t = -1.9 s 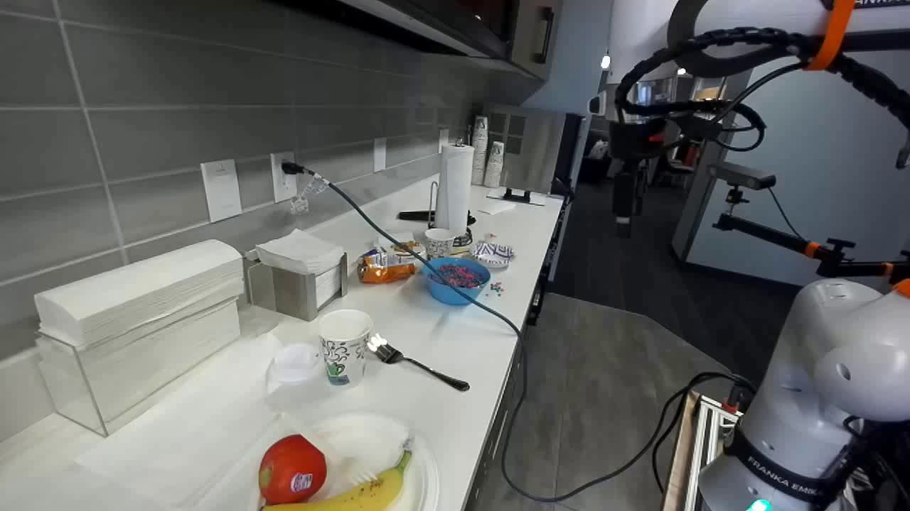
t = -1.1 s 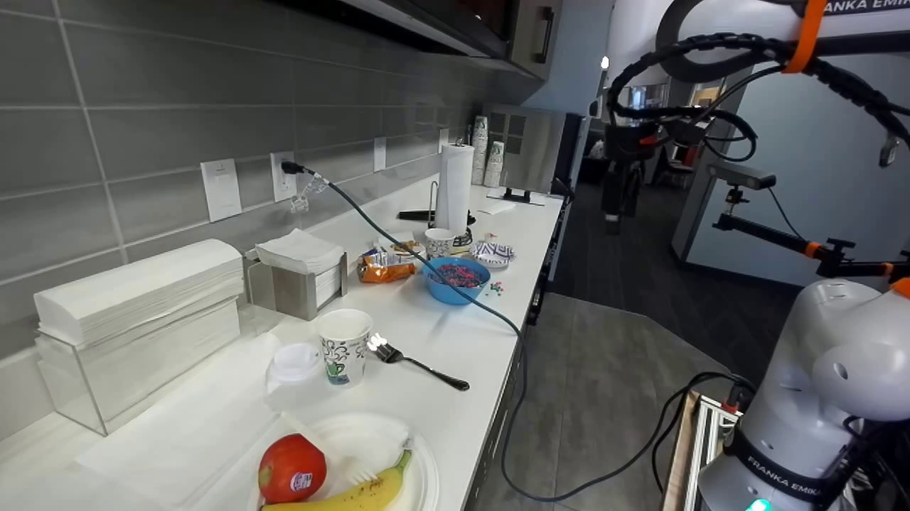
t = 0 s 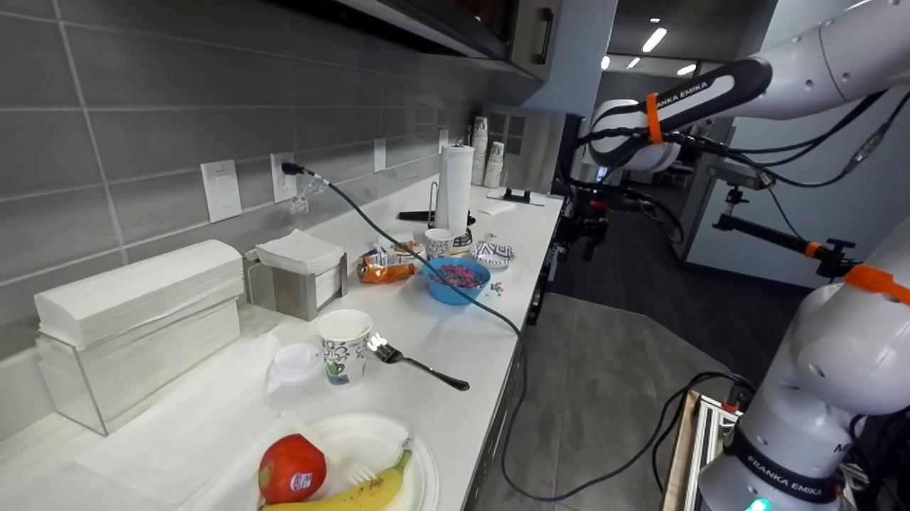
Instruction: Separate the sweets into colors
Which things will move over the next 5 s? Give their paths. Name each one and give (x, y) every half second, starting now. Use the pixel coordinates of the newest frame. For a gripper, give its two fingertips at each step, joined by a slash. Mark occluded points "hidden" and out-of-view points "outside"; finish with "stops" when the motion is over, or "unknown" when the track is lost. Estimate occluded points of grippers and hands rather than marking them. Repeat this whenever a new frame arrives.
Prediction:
gripper: (585, 261)/(562, 263) (584, 260)/(561, 262) (572, 256)/(550, 263) (554, 264)/(537, 269) (522, 266)/(518, 267) (501, 276)/(501, 276) (494, 278)/(494, 278) (492, 283)/(492, 283) (492, 284)/(492, 284) (489, 282)/(489, 282) (486, 278)/(486, 278)

